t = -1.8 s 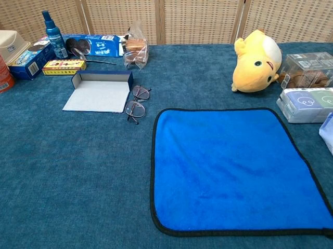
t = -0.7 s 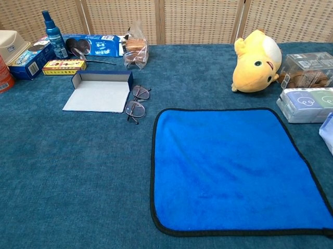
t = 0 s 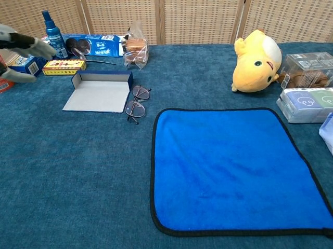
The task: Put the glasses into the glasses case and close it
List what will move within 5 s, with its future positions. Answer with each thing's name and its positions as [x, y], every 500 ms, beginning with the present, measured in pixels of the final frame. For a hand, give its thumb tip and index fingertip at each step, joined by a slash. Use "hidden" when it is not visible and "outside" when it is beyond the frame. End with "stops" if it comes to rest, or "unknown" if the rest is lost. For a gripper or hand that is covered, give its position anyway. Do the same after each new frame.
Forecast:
blue glasses case with grey lining: [100, 92] [100, 92] [100, 92] [92, 97] [76, 108] [65, 114] [65, 114] [69, 119] [74, 126] [76, 129] [76, 129]
left robot hand: [35, 79]/[55, 53] [81, 70]/[94, 52] [114, 76]/[123, 60] [116, 88]/[128, 72] [95, 96]/[112, 77] [68, 99]/[85, 77] [45, 95]/[59, 74] [48, 104]/[62, 83] [54, 97]/[69, 73] [74, 81]/[95, 56] [107, 88]/[131, 68]

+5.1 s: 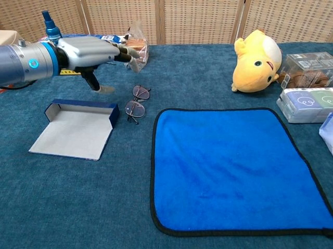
blue glasses case with grey lining: [76, 129] [77, 128] [79, 126] [78, 127] [78, 127] [70, 132] [54, 144] stops
folded thin-framed glasses: [138, 103] [138, 103] [138, 103] [138, 103] [138, 103] [138, 103] [138, 103] [138, 103] [138, 103] [138, 103] [146, 103]
left robot hand: [113, 90]/[138, 71] [120, 99]/[142, 85] [125, 99]/[146, 88] [109, 99]/[134, 82] [94, 101]/[118, 83] [81, 117]/[107, 103] [78, 118]/[104, 104] [114, 93]/[134, 78] [128, 100]/[147, 89] [130, 102]/[147, 89] [142, 104]/[160, 90]

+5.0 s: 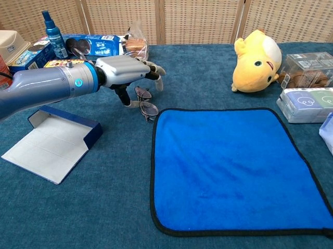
folded thin-framed glasses: [146, 103] [147, 104] [143, 102] [131, 91] [90, 83] [56, 107] [48, 127] [55, 132] [60, 130] [62, 134] [61, 136]
left robot hand: [142, 104]/[160, 90] [145, 105]/[150, 102] [143, 103]/[145, 99] [132, 89]/[134, 87] [89, 82]/[92, 78] [53, 105]/[56, 101] [45, 125]/[48, 121] [54, 129]/[56, 125] [58, 128]/[61, 123] [55, 129]/[81, 105] [58, 133]/[85, 99]

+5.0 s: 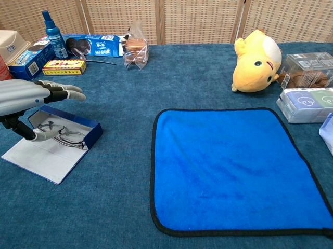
blue glasses case with grey lining: [54, 144] [54, 144] [54, 144] [58, 142] [70, 136] [73, 134] [73, 134] [73, 134] [80, 145] [89, 153] [90, 166]
folded thin-framed glasses: [61, 136] [61, 136] [65, 132] [70, 128] [79, 122] [82, 121] [82, 121] [82, 121] [84, 130] [95, 138] [99, 148]
left robot hand: [58, 133]/[85, 99] [62, 133]/[85, 102] [66, 132]/[87, 103] [73, 128]/[94, 99] [84, 121]/[103, 91] [84, 116]/[103, 88] [75, 121]/[94, 96] [75, 120]/[93, 98] [78, 126]/[98, 106] [102, 133]/[123, 111] [107, 144]/[131, 120]

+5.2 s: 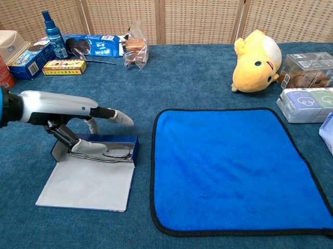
blue glasses case with grey lining: [89, 172] [88, 181] [87, 195] [83, 205] [82, 217] [83, 226] [80, 230] stops
folded thin-framed glasses: [99, 153] [96, 159] [100, 172] [95, 181] [94, 193] [95, 202] [90, 206] stops
left robot hand: [107, 148]/[133, 123] [98, 156]/[126, 129] [105, 168]/[138, 139] [94, 178]/[131, 147] [91, 192]/[132, 157] [92, 202]/[136, 164] [83, 207]/[129, 167] [78, 166]/[119, 125] [3, 101]/[31, 81] outside outside

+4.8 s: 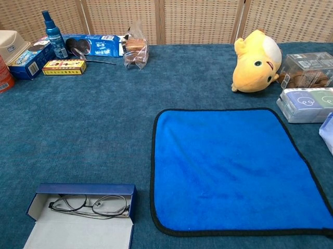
blue glasses case with grey lining: [80, 231] [80, 231] [80, 231] [80, 231] [80, 231] [80, 231] [80, 231] [84, 227] [86, 223] [85, 220] [84, 218]
folded thin-framed glasses: [89, 206] [89, 206] [89, 206] [89, 206] [89, 206] [89, 206] [89, 206] [93, 204] [96, 201] [97, 200] [98, 198]
left robot hand: outside outside outside outside [0, 248]/[28, 233] [16, 248]/[47, 235] [29, 248]/[59, 230] [34, 248]/[59, 220] [36, 248]/[60, 204] [36, 248]/[51, 212] [36, 248]/[48, 211]

